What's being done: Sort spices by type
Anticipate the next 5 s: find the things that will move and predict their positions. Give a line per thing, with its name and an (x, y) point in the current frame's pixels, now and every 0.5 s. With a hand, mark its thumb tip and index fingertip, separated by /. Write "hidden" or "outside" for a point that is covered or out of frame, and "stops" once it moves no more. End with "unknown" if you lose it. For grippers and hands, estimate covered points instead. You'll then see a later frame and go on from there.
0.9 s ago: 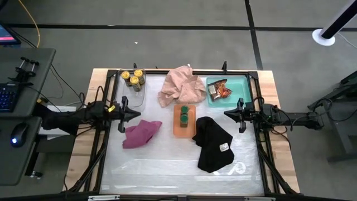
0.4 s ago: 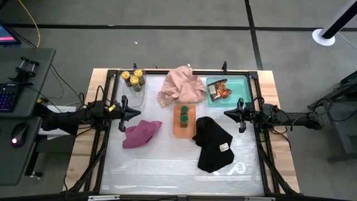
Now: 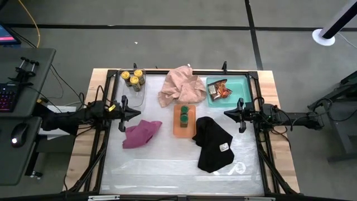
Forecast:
human hand: outside outside outside outside (7, 131)/(17, 119) (6, 140)/(17, 124) (6, 140)/(14, 127) stops

